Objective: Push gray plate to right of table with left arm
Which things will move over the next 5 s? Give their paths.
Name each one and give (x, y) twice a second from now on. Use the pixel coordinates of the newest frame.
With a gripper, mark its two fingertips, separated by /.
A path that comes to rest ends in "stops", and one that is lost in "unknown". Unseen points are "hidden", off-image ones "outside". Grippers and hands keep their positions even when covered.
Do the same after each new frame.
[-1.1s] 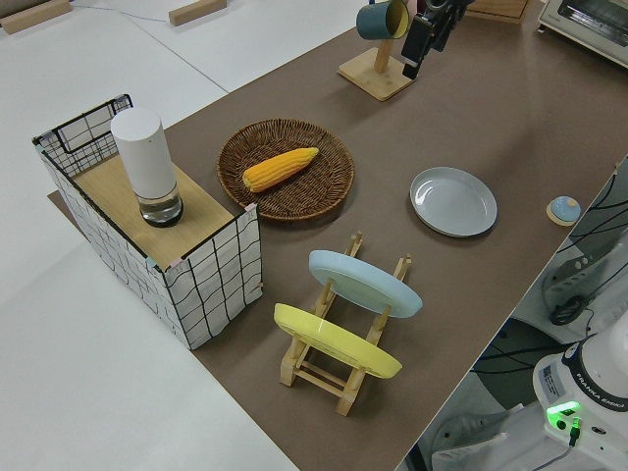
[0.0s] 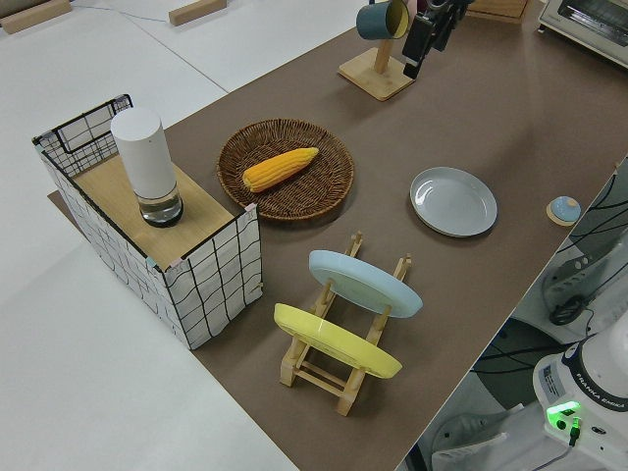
gray plate: (453, 201) (453, 201) (453, 201) (453, 201) (453, 201) (453, 200) (453, 198) (458, 187) (476, 168) (493, 151) (508, 136)
black robot gripper: (410, 77)/(438, 49) (412, 75)/(439, 48) (414, 120)/(438, 93) (416, 178)/(437, 149) (419, 235)/(435, 206) (427, 235)/(437, 217) (437, 227)/(440, 221) (444, 216)/(447, 210) (466, 195)/(469, 190) (487, 176)/(490, 172) (505, 160)/(508, 155)

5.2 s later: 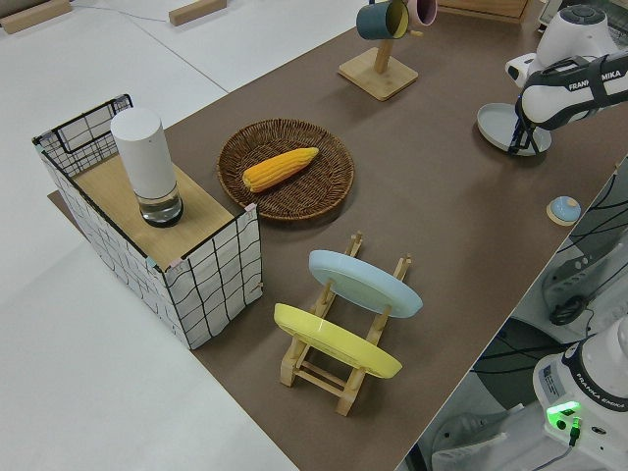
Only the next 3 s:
black robot gripper: (512, 153)/(515, 148) (515, 144)/(522, 137) (518, 135)/(529, 127) (512, 128)/(524, 110) (485, 118)/(501, 96) (448, 107)/(470, 84) (411, 95)/(439, 71)

